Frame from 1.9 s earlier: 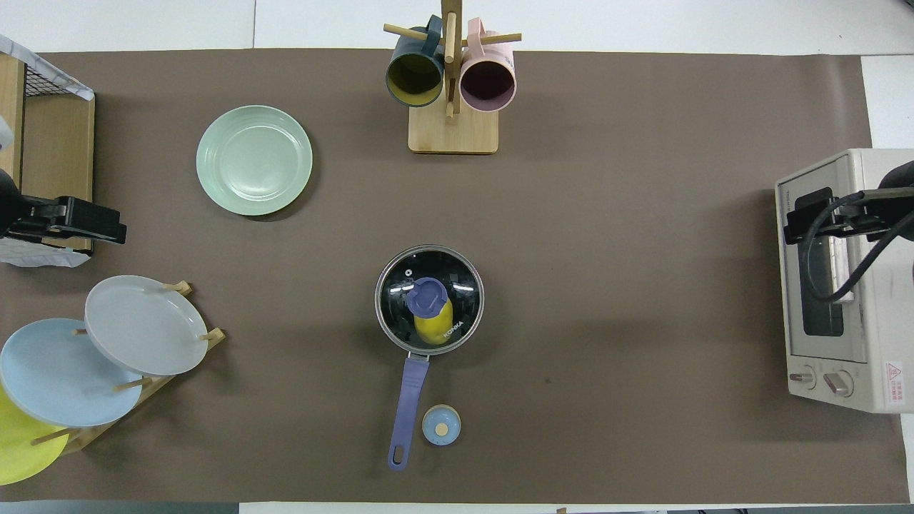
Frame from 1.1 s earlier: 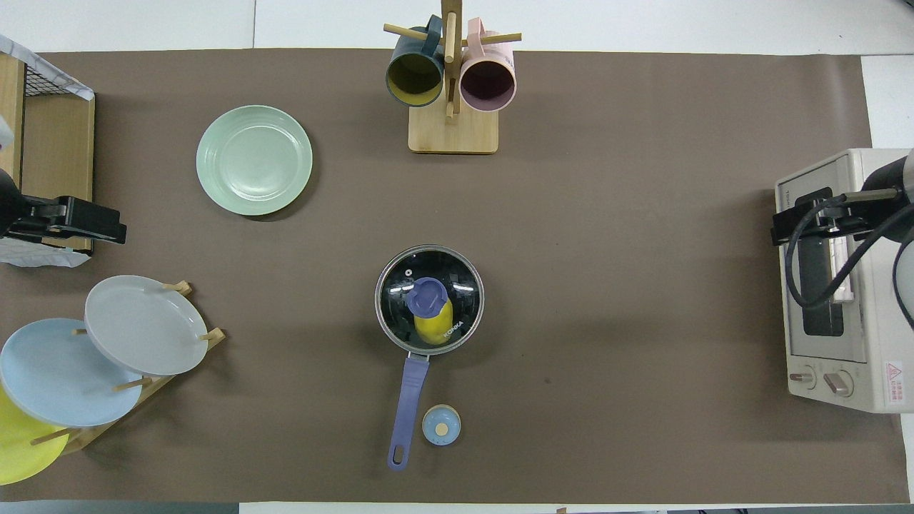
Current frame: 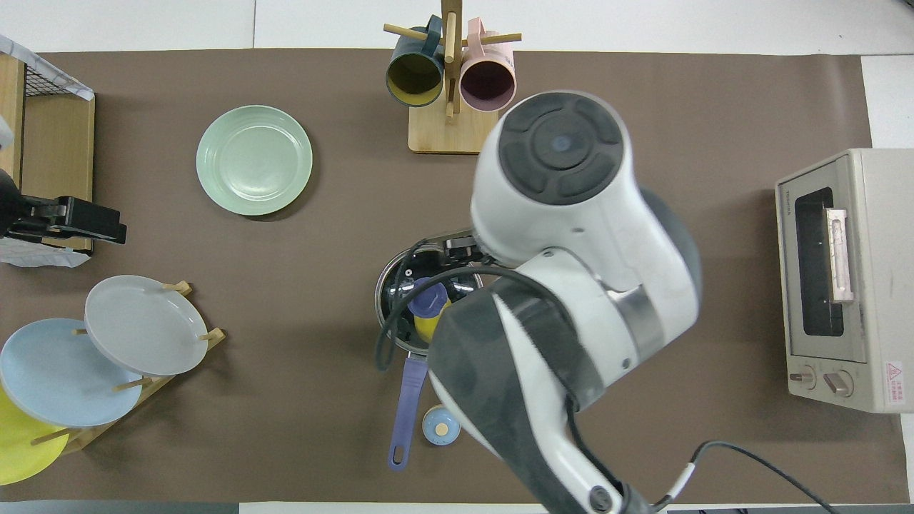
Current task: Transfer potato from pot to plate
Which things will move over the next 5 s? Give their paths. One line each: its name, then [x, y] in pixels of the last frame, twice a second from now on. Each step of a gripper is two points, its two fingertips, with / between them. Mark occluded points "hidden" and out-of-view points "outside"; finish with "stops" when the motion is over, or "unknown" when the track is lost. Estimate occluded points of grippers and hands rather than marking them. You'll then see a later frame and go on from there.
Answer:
glass lid with blue knob: [428, 298] [428, 298] [428, 298] [428, 298] [428, 298] [456, 275] [593, 210] [662, 209] [691, 225] stops
robot's left gripper: [114, 231]/[34, 232] [114, 231]/[34, 232] [114, 231]/[34, 232] [114, 231]/[34, 232] [114, 231]/[34, 232] [114, 231]/[34, 232] [114, 231]/[35, 231] [145, 234]/[66, 232] [264, 259]/[189, 260] [399, 274]/[339, 284] [432, 282]/[378, 295]
robot's right gripper: [541, 244]/[472, 255] [459, 284]/[399, 293] [460, 287]/[403, 295] [452, 289]/[407, 296] [448, 290]/[409, 296] [471, 260]/[430, 266] [628, 182]/[589, 193] [710, 198]/[674, 207] [724, 213]/[689, 221] [719, 216]/[685, 224] [735, 197]/[683, 210]

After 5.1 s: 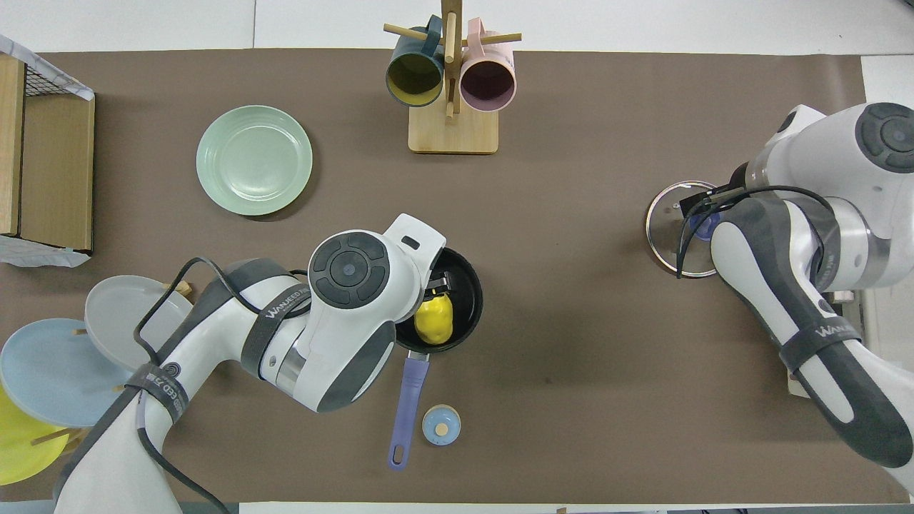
yellow potato: [433, 316] [433, 316] [433, 316] [432, 315] [431, 314] [385, 283] [293, 237] [242, 199] [242, 170] [248, 161] [251, 157]
robot's left gripper: [436, 287]/[383, 300] [452, 308]/[400, 320] [455, 307]/[405, 318] [447, 308]/[415, 315] [446, 306]/[414, 314] [401, 264]/[363, 276] [309, 219]/[271, 229] [249, 188]/[213, 194] [255, 160]/[222, 164] [257, 152]/[225, 154] [264, 149]/[214, 153]
robot's right gripper: [743, 193]/[689, 207] [798, 201]/[733, 211] [842, 232]/[770, 241] [852, 229]/[778, 238] [853, 230]/[779, 238] [856, 231]/[782, 239] [860, 227]/[786, 234] [853, 226]/[780, 233] [842, 226]/[769, 234] stops

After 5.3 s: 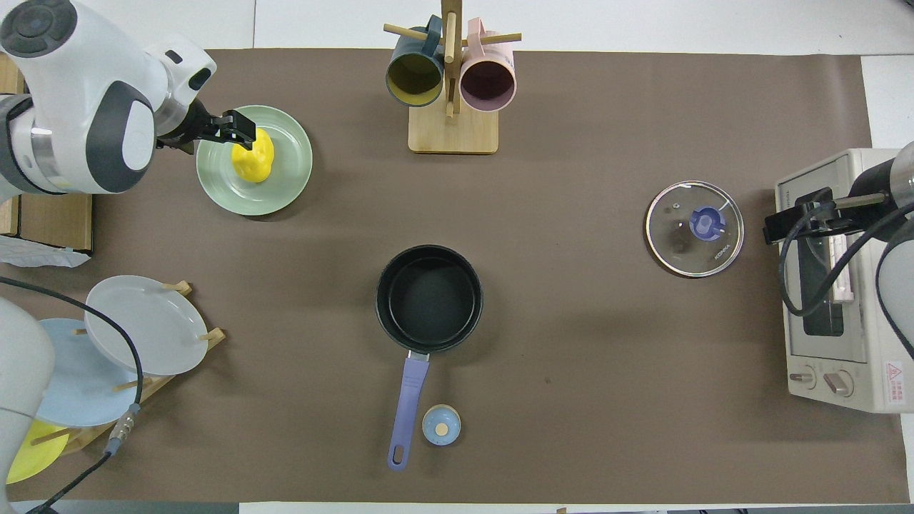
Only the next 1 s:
robot's left gripper: [244, 140]/[190, 145] [179, 148]/[113, 155] [109, 189]/[28, 198]

